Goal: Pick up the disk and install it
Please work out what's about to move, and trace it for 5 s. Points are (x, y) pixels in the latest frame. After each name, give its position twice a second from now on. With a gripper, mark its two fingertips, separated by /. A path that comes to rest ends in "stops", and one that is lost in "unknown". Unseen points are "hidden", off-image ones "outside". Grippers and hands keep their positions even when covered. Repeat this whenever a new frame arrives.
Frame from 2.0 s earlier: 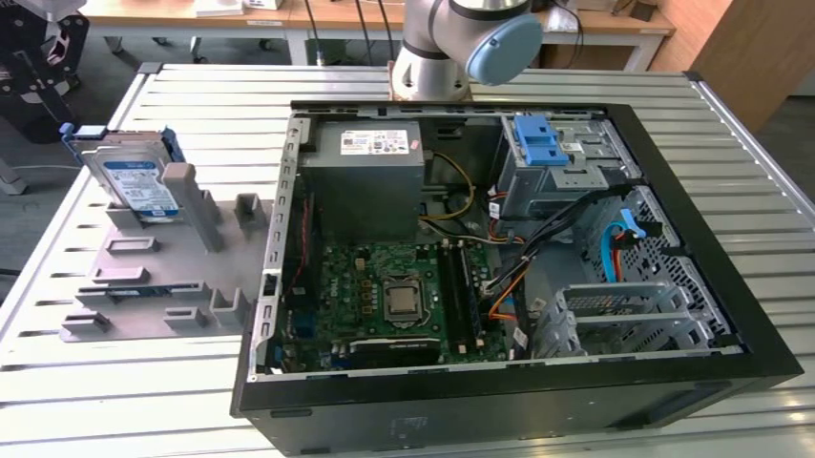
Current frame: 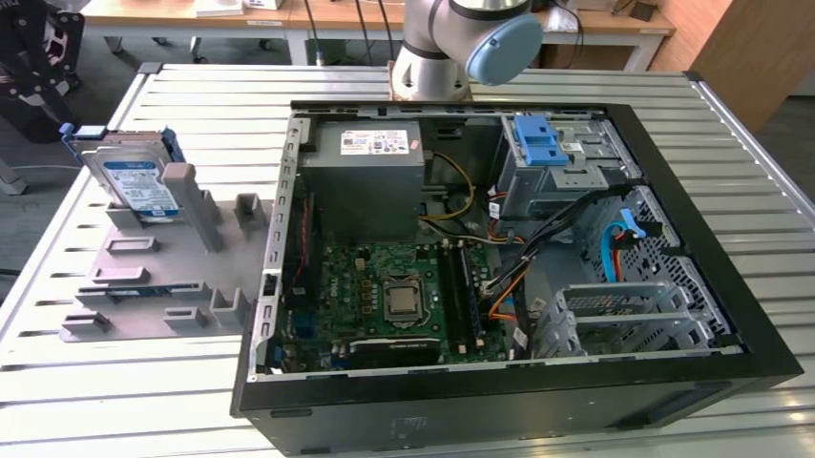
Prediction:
gripper: (66, 123)/(65, 124) (67, 125)/(67, 125) (72, 127)/(71, 127) (74, 127)/(73, 127) (77, 123)/(76, 123) (80, 120)/(80, 121) (81, 121)/(81, 122) (83, 120)/(79, 124) (90, 114)/(73, 132) (95, 115)/(74, 141) (97, 122)/(78, 147)

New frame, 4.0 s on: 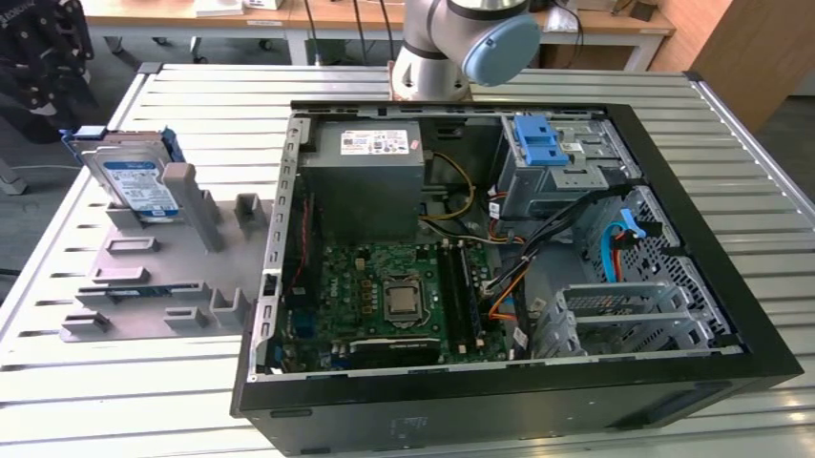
gripper: (90, 114)/(73, 132) (95, 115)/(74, 141) (97, 122)/(78, 147) (101, 124)/(82, 149) (102, 126)/(83, 152) (103, 130)/(82, 158) (106, 136)/(85, 164) (106, 140)/(89, 164) (108, 142)/(91, 166) (111, 147)/(95, 171) (112, 149)/(96, 173)

